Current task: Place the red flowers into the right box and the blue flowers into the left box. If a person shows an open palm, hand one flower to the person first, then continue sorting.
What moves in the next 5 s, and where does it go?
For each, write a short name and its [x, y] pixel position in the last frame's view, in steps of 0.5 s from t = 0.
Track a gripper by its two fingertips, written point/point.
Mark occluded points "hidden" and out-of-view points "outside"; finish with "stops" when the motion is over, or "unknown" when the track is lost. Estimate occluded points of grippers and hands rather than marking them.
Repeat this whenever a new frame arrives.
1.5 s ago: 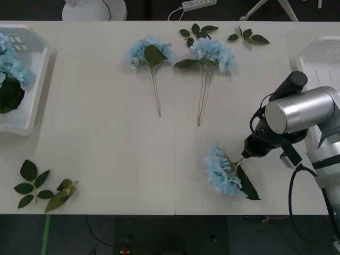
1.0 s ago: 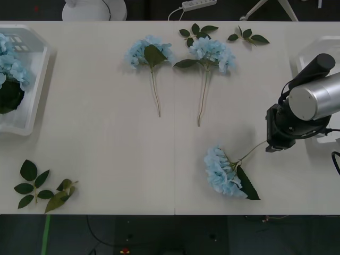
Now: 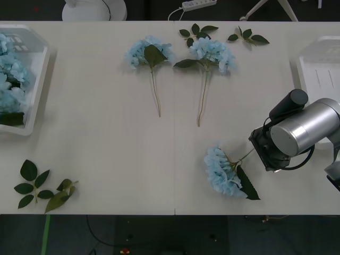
blue hydrangea flower: [233, 171] [233, 171] [233, 171] [233, 171] [232, 169] [224, 168] [241, 134] [252, 99] [249, 77] [229, 74] [185, 79]
robot's left gripper: outside outside [31, 105]/[9, 101] [75, 115]/[59, 113] [90, 121]/[75, 115] [93, 122]/[79, 108] [93, 131]/[80, 115] [93, 136]/[80, 118] [94, 136]/[81, 119] [98, 137]/[86, 120] [98, 137]/[86, 120]
robot's right gripper: [252, 140]/[266, 167] [250, 141]/[264, 167] [249, 143]/[264, 169] [249, 145]/[263, 169] [253, 155]/[254, 156] [246, 159]/[246, 159] [254, 124]/[254, 124] [266, 57]/[266, 58] [251, 21]/[251, 21] [203, 24]/[203, 24] [157, 34]/[157, 33]

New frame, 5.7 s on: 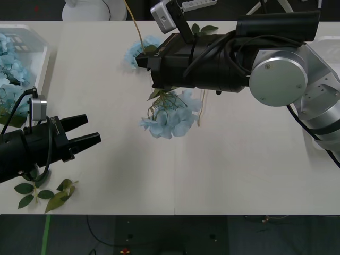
blue hydrangea flower: [165, 95] [166, 97] [198, 139] [233, 140] [245, 144] [241, 152] [238, 158] [236, 157] stops
robot's left gripper: [99, 135]/[88, 119] [99, 136]/[88, 119] [99, 136]/[88, 119] [100, 120]/[88, 107] [124, 95]/[108, 87] [140, 80]/[122, 79] [165, 82]/[142, 86] [167, 88]/[142, 88] [166, 105]/[142, 102] [170, 93]/[147, 84] [170, 99]/[147, 91]
robot's right gripper: [138, 58]/[138, 58] [138, 61]/[139, 60] [175, 93]/[175, 93] [229, 101]/[229, 101] [253, 119]/[253, 119] [250, 130]/[251, 130] [247, 132]/[254, 137] [239, 122]/[261, 140] [238, 123]/[264, 136] [248, 109]/[272, 95] [274, 113]/[272, 82]

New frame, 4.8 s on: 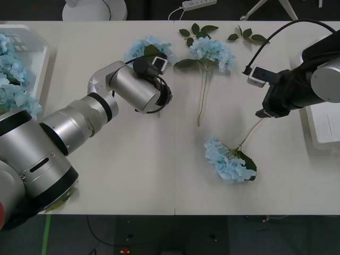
blue hydrangea flower: [235, 157] [235, 157] [235, 157] [235, 157] [235, 157] [236, 156] [236, 155] [226, 154] [208, 124] [191, 74] [169, 37]
blue hydrangea flower: [150, 62] [152, 62] [164, 64] [145, 78] [109, 111] [96, 129] [96, 129] [96, 131] [96, 131] [96, 131] [94, 128]
blue hydrangea flower: [208, 64] [208, 64] [211, 66] [214, 68] stops
robot's left gripper: [170, 97]/[147, 88] [169, 99]/[150, 91] [160, 93]/[160, 93] [125, 93]/[125, 93] [71, 142]/[70, 141] [75, 157]/[55, 142] [105, 147]/[80, 138] [95, 144]/[77, 127] [88, 142]/[74, 123] [88, 151]/[73, 133] [81, 140]/[75, 132]
robot's right gripper: [260, 112]/[271, 85] [286, 132]/[283, 102] [274, 143]/[266, 114] [262, 146]/[250, 119] [256, 146]/[242, 122] [253, 148]/[237, 126] [249, 137]/[244, 131] [244, 137]/[244, 136] [226, 136]/[226, 135] [206, 104]/[207, 104] [171, 80]/[171, 80]

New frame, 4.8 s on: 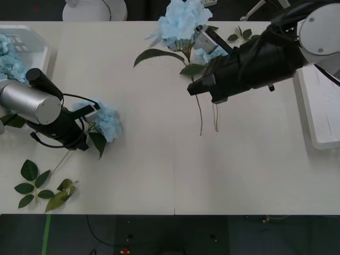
blue hydrangea flower: [182, 44] [150, 28] [139, 20] [136, 15] [134, 13] [133, 12] [133, 11] [133, 9] [135, 8] [137, 9] [139, 10]
blue hydrangea flower: [96, 131] [92, 123] [69, 89] [4, 43] hidden hidden hidden hidden hidden hidden hidden
robot's left gripper: [86, 146]/[75, 132] [78, 133]/[78, 132] [49, 100]/[48, 100] outside outside outside [2, 101]/outside [80, 106]/[67, 104] [143, 85]/[123, 84] [165, 75]/[143, 78] [157, 75]/[151, 75]
robot's right gripper: [187, 88]/[187, 88] [158, 73]/[158, 73] [148, 64]/[148, 64] [141, 58]/[141, 57] [138, 56]/[139, 56] [138, 55]/[138, 54] [138, 53]/[138, 53] [137, 49]/[137, 49] [136, 51]/[137, 51] [138, 52]/[138, 52] [140, 53]/[140, 53]

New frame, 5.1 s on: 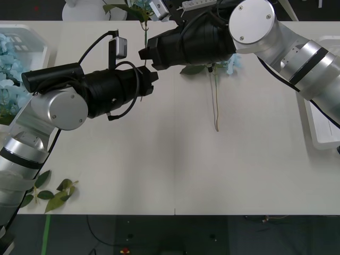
blue hydrangea flower: [139, 10] [92, 10] [45, 9] [7, 9] hidden hidden [4, 58] stops
blue hydrangea flower: [214, 68] [214, 68] [214, 68] [214, 68] [214, 68] [214, 68] [214, 68] [214, 68] [214, 68] [211, 68] [195, 66]
robot's left gripper: [156, 75]/[154, 75] [156, 74]/[156, 74] [98, 68]/[97, 68] outside outside outside outside [9, 76]/outside [98, 118]/[72, 115] [127, 123]/[105, 115] [126, 127]/[108, 113]
robot's right gripper: [140, 53]/[141, 53] [138, 54]/[145, 50] [136, 57]/[156, 47] [191, 62]/[213, 58] [208, 81]/[231, 76] [202, 88]/[225, 83] [199, 90]/[222, 84] [195, 89]/[218, 82] [197, 92]/[220, 85] [206, 90]/[212, 88] [203, 87]/[203, 87]

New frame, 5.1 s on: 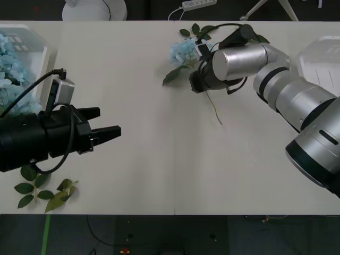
blue hydrangea flower: [192, 66] [172, 46] [151, 27] [130, 20] [115, 23] [116, 22] [123, 21] [123, 20] [121, 21] [121, 21] [103, 19]
robot's left gripper: [114, 129]/[96, 111] [95, 134]/[82, 107] [100, 141]/[91, 117] [100, 140]/[92, 116] [123, 137]/[116, 117] [159, 102]/[146, 92] [178, 95]/[162, 86] [173, 94]/[170, 92] [173, 94]/[173, 94] [173, 94]/[173, 94] [164, 91]/[164, 91]
robot's right gripper: [196, 80]/[196, 80] [172, 41]/[172, 41] [153, 40]/[153, 40] [131, 49]/[132, 49] [119, 53]/[119, 53] [120, 53]/[121, 53] [127, 52]/[127, 51] [128, 50]/[128, 50] [125, 51]/[132, 48] [126, 52]/[150, 42] [148, 64]/[168, 47]

